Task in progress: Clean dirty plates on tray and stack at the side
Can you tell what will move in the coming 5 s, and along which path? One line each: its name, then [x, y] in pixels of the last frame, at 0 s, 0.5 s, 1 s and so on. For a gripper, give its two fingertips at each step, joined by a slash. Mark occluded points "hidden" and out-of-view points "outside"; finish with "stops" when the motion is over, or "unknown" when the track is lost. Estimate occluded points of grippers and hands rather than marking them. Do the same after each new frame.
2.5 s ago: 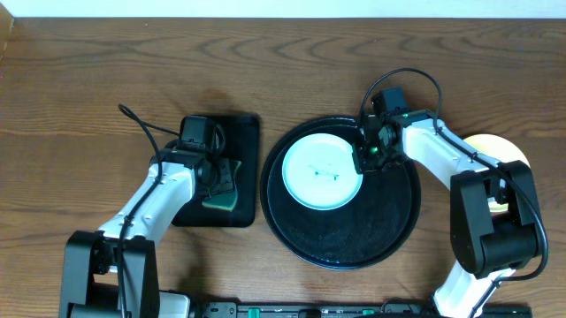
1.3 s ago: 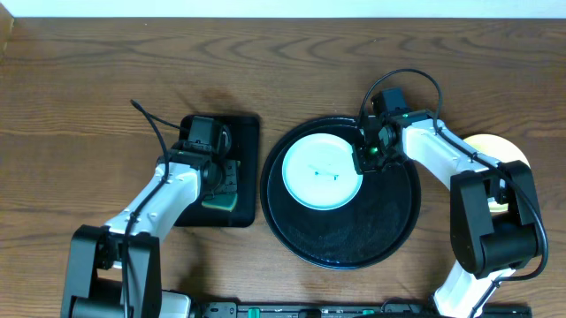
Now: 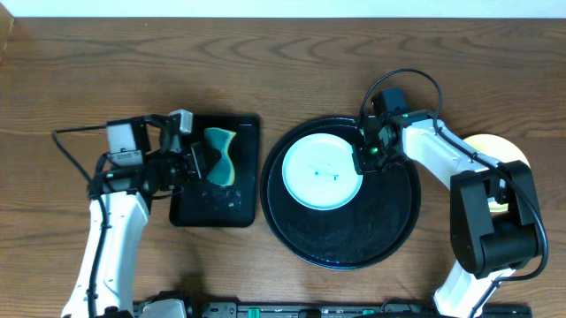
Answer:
green and yellow sponge: [219, 156] [223, 154] [224, 154] [231, 168] [247, 167] [267, 155] [296, 154] [312, 167] [308, 173] [301, 178] [321, 188]
pale mint plate: [322, 171] [322, 171] [322, 171] [321, 173] [320, 174] [319, 176] [315, 181] [311, 186] stops
robot's left gripper: [221, 143]/[223, 143] [223, 141]/[224, 141] [223, 141]/[224, 141] [236, 153]/[238, 153] [252, 171]/[254, 171] [255, 151]/[257, 152] [312, 141]/[314, 141] [336, 168]/[338, 168] [328, 170]/[330, 170] [304, 172]/[306, 171] [341, 184]/[343, 184]
robot's right gripper: [357, 169]/[358, 168] [357, 169]/[358, 168] [357, 169]/[358, 168] [356, 169]/[357, 169] [356, 169]/[357, 169] [356, 169]/[357, 169] [348, 177]/[348, 177] stops

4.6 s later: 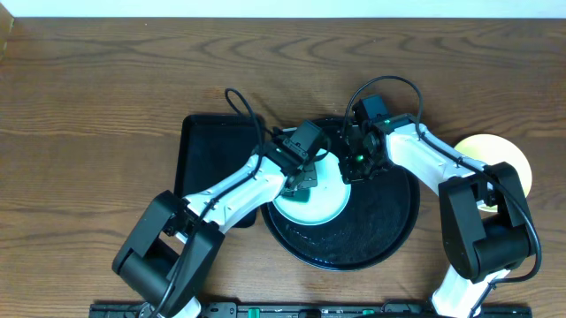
green and yellow sponge: [299, 178] [321, 189] [317, 193] [309, 195] [298, 187] [289, 175] [291, 184] [260, 163] [230, 167] [231, 174] [230, 174]
robot's left gripper: [311, 172]/[313, 172] [340, 186]/[342, 186] [311, 176]/[313, 175] [313, 169]/[315, 169] [312, 185]/[314, 186] [311, 165]/[313, 165] [314, 188]/[316, 188] [266, 145]/[268, 145] [236, 154]/[238, 154] [230, 163]/[249, 160] [219, 156]/[248, 152]

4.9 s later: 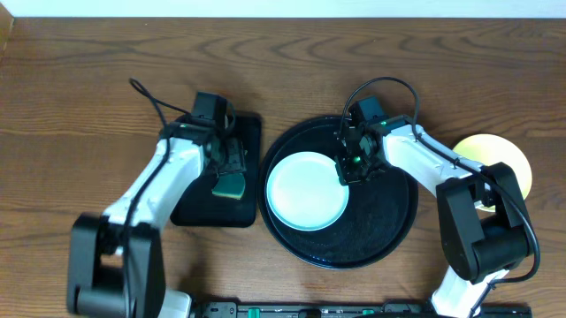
pale mint plate: [308, 192] [310, 177] [324, 170] [346, 165] [343, 159] [350, 148] [359, 138] [425, 149] [495, 158] [497, 167] [483, 162]
robot's left gripper: [223, 155]/[249, 152] [216, 168]/[246, 164] stops
robot's right gripper: [343, 181]/[343, 181] [337, 169]/[337, 169] [362, 167]/[362, 167] [391, 153]/[391, 153] [373, 141]/[373, 141] [370, 133]/[370, 133] [397, 137]/[397, 137] [451, 157]/[451, 157] [516, 192]/[516, 192] [510, 206]/[511, 207] [483, 175]/[485, 195]

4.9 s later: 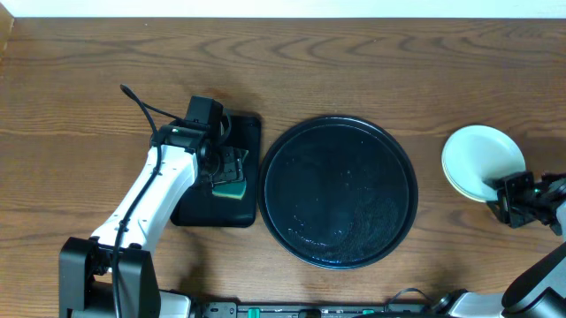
robot's left gripper: [216, 166]/[247, 163] [216, 166]/[247, 163] [210, 176]/[247, 173] [191, 182]/[229, 176] [176, 183]/[219, 183] stops
robot's right gripper: [486, 182]/[489, 200] [439, 158]/[447, 173] [397, 162]/[434, 173] [391, 166]/[436, 167] [407, 190]/[457, 189] [405, 202]/[454, 201] [412, 205]/[462, 205] [407, 194]/[454, 193] [410, 177]/[456, 174] [402, 184]/[449, 179] [402, 184]/[449, 179]

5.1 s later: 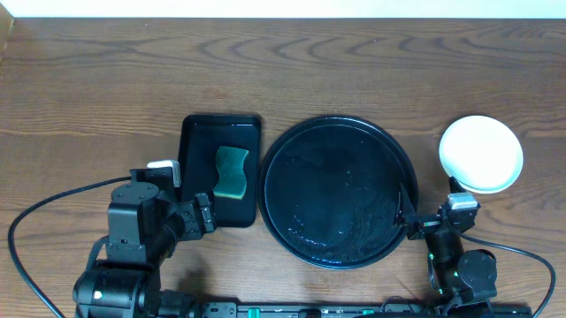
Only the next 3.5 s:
robot's left gripper: [176, 184]/[219, 184] [176, 184]/[219, 184] [177, 186]/[219, 188] [171, 166]/[215, 174] [179, 171]/[222, 181] stops

